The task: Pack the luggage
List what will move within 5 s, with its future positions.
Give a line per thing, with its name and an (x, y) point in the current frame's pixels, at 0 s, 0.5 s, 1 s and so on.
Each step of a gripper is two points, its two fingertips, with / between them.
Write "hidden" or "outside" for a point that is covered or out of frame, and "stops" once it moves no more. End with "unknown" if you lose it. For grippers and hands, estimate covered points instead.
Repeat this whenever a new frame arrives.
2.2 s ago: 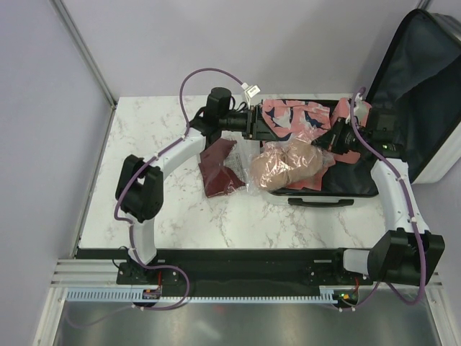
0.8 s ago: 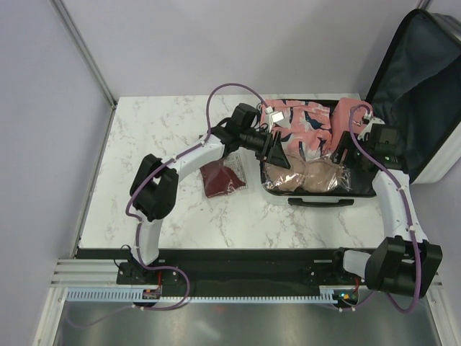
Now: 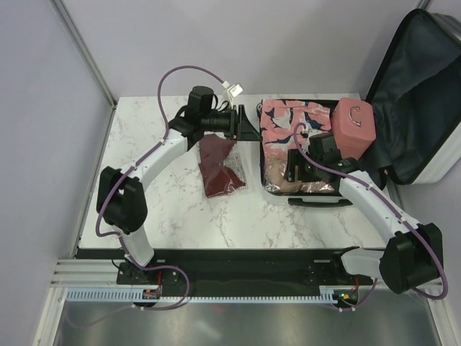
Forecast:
robot's left gripper: (257, 138)/(263, 139) (239, 146)/(246, 145) (221, 150)/(229, 148) (202, 158)/(212, 154) (191, 160)/(201, 155) (192, 165)/(202, 159) (192, 166)/(202, 161) (193, 167)/(202, 162) (193, 166)/(202, 160) (196, 161)/(204, 155) (206, 151)/(210, 148)
robot's right gripper: (286, 176)/(305, 175) (282, 183)/(300, 181) (280, 180)/(299, 177) (280, 161)/(302, 157) (278, 160)/(299, 156) (276, 170)/(296, 166) (282, 179)/(302, 174) (278, 165)/(298, 160) (281, 151)/(303, 146) (278, 147)/(301, 142) (275, 147)/(297, 144)

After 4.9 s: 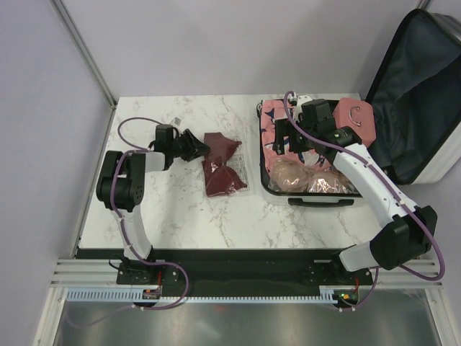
maroon bra in clear bag: (225, 164) (218, 139) (204, 108) (209, 90) (221, 80) (228, 78) (241, 79) (274, 103) (292, 124) (296, 143) (300, 162)
robot's left gripper: (204, 152)/(209, 148) (209, 133)/(209, 133) (196, 92)/(196, 92) (204, 65)/(204, 65) (215, 61)/(215, 61) (225, 59)/(225, 59) (240, 65)/(240, 65) (265, 84)/(265, 84) (281, 157)/(285, 154) (266, 174)/(276, 163) (281, 150)/(294, 143)
robot's right gripper: (275, 147)/(297, 143) (271, 149)/(292, 146) (249, 128)/(267, 131) (238, 121)/(249, 130) (248, 112)/(257, 120) (250, 117)/(262, 123) (253, 119)/(265, 121) (302, 121)/(302, 121) (335, 157)/(335, 157) (341, 167)/(341, 167) (346, 168)/(346, 168)

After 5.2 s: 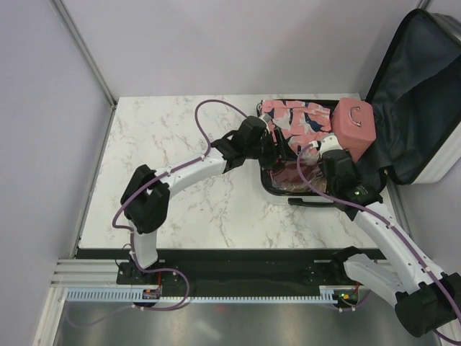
maroon bra in clear bag: (303, 171) (305, 172) (307, 172) (307, 171) (309, 173) (312, 172) stops
robot's left gripper: (285, 165)/(298, 159) (289, 169)/(302, 162) (289, 169)/(302, 163) (288, 163)/(301, 157) (286, 179)/(299, 172) (286, 181)/(298, 174) (286, 178)/(299, 172) (289, 150)/(302, 148) (245, 128)/(259, 124) (235, 126)/(248, 121) (231, 126)/(244, 120)
robot's right gripper: (340, 172)/(353, 168) (336, 165)/(366, 157) (316, 160)/(344, 158) (317, 176)/(345, 178) (313, 188)/(339, 192) (313, 181)/(337, 186) (315, 177)/(341, 181) (329, 152)/(357, 155) (366, 91)/(401, 97) (420, 70)/outside (440, 81)/outside

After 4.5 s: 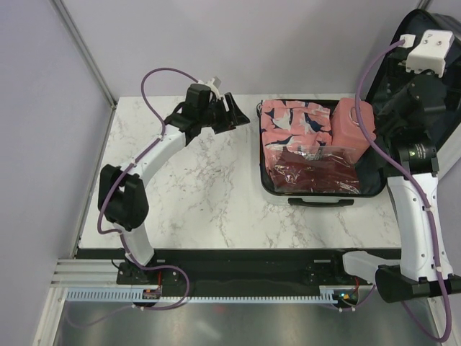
space-print suitcase: (366, 124) (366, 124) (366, 124) (366, 124) (366, 124) (365, 124) (363, 124) (354, 124) (321, 138) stops
robot's left gripper: (235, 126)/(248, 121) (231, 126)/(244, 120) (229, 128)/(242, 123) (228, 128)/(241, 122) (227, 128)/(240, 122) (224, 131)/(237, 125) (222, 135)/(235, 129) (222, 136)/(235, 130) (221, 136)/(234, 130) (224, 129)/(236, 123) (248, 124)/(262, 120)
robot's right gripper: (420, 70)/outside (440, 81)/outside outside outside outside outside (444, 108)/(444, 108) (390, 118)/(390, 118) (306, 139)/(338, 133) (321, 138)/(355, 138) (360, 118)/(388, 133)

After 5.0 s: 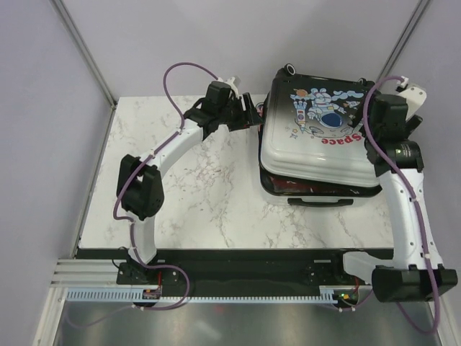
maroon bra in clear bag: (314, 170) (314, 170) (314, 170) (314, 170) (313, 169) (313, 169) (308, 165) (299, 158) (289, 154) (286, 156) (286, 156)
space-print suitcase: (323, 138) (325, 138) (327, 140) (328, 140) (326, 140) (324, 139) (316, 136) (303, 132) (290, 130) stops
robot's left gripper: (248, 125)/(262, 121) (251, 132)/(265, 128) (257, 137)/(270, 134) (261, 139)/(274, 136) (261, 144)/(275, 141) (271, 138)/(284, 139) (255, 138)/(268, 135) (245, 142)/(259, 140) (233, 145)/(248, 142) (234, 147)/(248, 144) (234, 128)/(248, 126)
robot's right gripper: (363, 117)/(391, 133) (395, 117)/(413, 138) (380, 124)/(394, 144) (376, 123)/(393, 139) (371, 123)/(392, 136) (360, 120)/(380, 131) (348, 114)/(369, 124) (334, 107)/(355, 115) (315, 100)/(337, 106) (345, 109)/(364, 121) (351, 125)/(364, 140)

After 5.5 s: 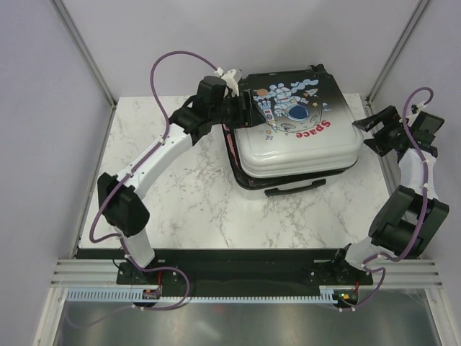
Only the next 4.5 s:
maroon bra in clear bag: (286, 156) (286, 156) (278, 156) (251, 156) (228, 156) stops
space-print suitcase: (291, 132) (290, 132) (281, 132) (260, 132) (241, 132) stops
robot's left gripper: (249, 121)/(265, 120) (254, 123)/(269, 122) (259, 122)/(274, 121) (260, 120)/(275, 120) (241, 120)/(256, 118) (182, 114)/(195, 106) (177, 119)/(189, 112) (176, 125)/(189, 117) stops
robot's right gripper: (357, 124)/(366, 141) (373, 114)/(382, 133) (342, 130)/(357, 144) (298, 141)/(316, 148) (298, 169)/(312, 173) (289, 164)/(301, 163) (285, 167)/(292, 165) (287, 173)/(290, 172) stops

